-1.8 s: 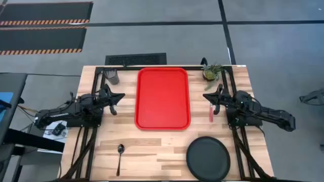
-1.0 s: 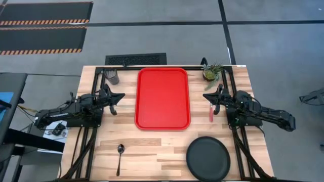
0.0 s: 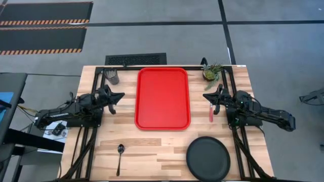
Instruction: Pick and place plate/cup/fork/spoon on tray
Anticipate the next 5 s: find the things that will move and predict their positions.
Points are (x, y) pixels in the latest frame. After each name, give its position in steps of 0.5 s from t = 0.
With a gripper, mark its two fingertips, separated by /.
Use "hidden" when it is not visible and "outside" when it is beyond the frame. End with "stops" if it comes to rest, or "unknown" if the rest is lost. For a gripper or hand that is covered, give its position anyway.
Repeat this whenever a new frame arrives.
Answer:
robot's left gripper: (125, 94)/(125, 94) (124, 92)/(124, 92) (133, 87)/(133, 87) (139, 91)/(140, 91) (129, 96)/(132, 97) (134, 104)/(134, 104) (132, 101)/(136, 102) (135, 102)/(139, 103) (137, 104)/(139, 104) (137, 100)/(138, 101) (136, 94)/(136, 94)

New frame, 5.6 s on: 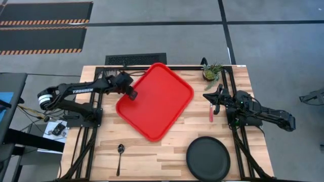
red plastic tray: (155, 102) (156, 104) (160, 107) (163, 109) (164, 107) (163, 107) (163, 108) (162, 110) (164, 109) (165, 110) (166, 111)
robot's left gripper: (132, 88)/(133, 89) (138, 83)/(139, 84) (148, 82)/(148, 83) (155, 84)/(155, 85) (154, 82)/(154, 83) (155, 84)/(155, 85) (153, 82)/(153, 84) (154, 84)/(154, 86) (156, 85)/(156, 87) (156, 84)/(156, 87) (157, 86)/(157, 88)

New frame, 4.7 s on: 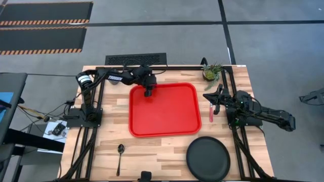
robot's left gripper: (157, 85)/(157, 88) (157, 86)/(157, 87) (158, 82)/(158, 83) (156, 93)/(156, 93) (151, 104)/(151, 104) (153, 102)/(153, 102) (154, 94)/(154, 94) (156, 97)/(156, 97) (153, 100)/(153, 100) (149, 97)/(149, 97) (145, 102)/(145, 102)

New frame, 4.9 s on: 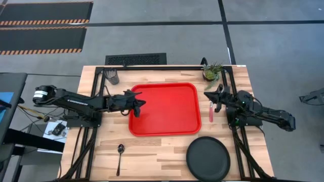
robot's left gripper: (146, 102)/(146, 102) (138, 99)/(138, 99) (137, 97)/(137, 97) (137, 96)/(137, 96) (137, 97)/(137, 97) (137, 97)/(137, 97) (137, 97)/(137, 97) (136, 97)/(136, 97) (136, 97)/(136, 97) (136, 97)/(136, 97) (137, 100)/(137, 100)
robot's right gripper: (204, 93)/(204, 92) (205, 90)/(205, 90) (200, 101)/(202, 101) (198, 105)/(200, 105) (196, 107)/(199, 107) (196, 110)/(198, 110) (198, 111)/(199, 111) (198, 112)/(200, 112) (197, 111)/(201, 112) (200, 106)/(204, 106) (205, 100)/(207, 100)

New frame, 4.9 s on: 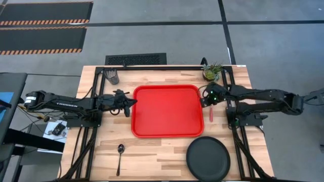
pink-handled fork: (211, 108) (211, 108) (211, 108) (211, 108) (211, 108) (211, 108) (209, 109) (203, 108) (196, 107) stops
robot's right gripper: (203, 102)/(205, 102) (203, 98)/(204, 98) (200, 99)/(200, 99) (213, 105)/(216, 104) (209, 105)/(213, 105) (209, 106)/(211, 105) (209, 107)/(209, 107) (203, 102)/(204, 102) (196, 104)/(197, 104) stops

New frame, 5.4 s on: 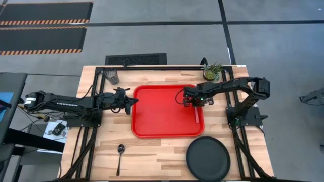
gray translucent cup: (112, 76) (112, 76) (112, 76) hidden hidden hidden hidden (112, 76) (119, 82) (132, 90) (138, 92)
robot's left gripper: (138, 100)/(138, 100) (138, 100)/(138, 100) (138, 100)/(138, 100) (139, 100)/(139, 100) (132, 92)/(132, 92) (118, 85)/(118, 85) (115, 76)/(116, 77) (115, 77)/(118, 80) (118, 82)/(118, 83) (135, 93)/(135, 93) (143, 95)/(143, 95)
robot's right gripper: (195, 106)/(197, 106) (195, 106)/(197, 106) (195, 106)/(197, 106) (194, 104)/(198, 104) (178, 97)/(178, 97) (162, 101)/(162, 101) (161, 99)/(161, 99) (164, 94)/(164, 94) (167, 93)/(167, 93) (177, 91)/(177, 91) (178, 92)/(178, 92)

